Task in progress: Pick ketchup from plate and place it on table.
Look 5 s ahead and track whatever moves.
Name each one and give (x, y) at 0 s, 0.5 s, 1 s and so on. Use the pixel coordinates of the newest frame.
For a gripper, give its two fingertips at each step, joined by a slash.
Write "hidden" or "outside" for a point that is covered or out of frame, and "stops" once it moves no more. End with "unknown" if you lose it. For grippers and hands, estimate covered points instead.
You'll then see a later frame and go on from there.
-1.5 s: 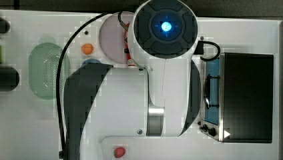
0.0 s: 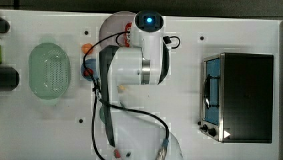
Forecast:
red ketchup bottle: (132, 44) (132, 44) hidden hidden hidden hidden (138, 48) hidden (169, 70) hidden hidden
gripper: (150, 72)/(130, 65) (148, 62)/(128, 56) (144, 43)/(126, 40) (142, 49)/(125, 46) (141, 45)/(126, 42) (141, 42)/(128, 40) (146, 47)/(131, 44) (164, 40)/(144, 34) (177, 75)/(161, 68) (162, 100)/(149, 95) (161, 100)/(144, 94)

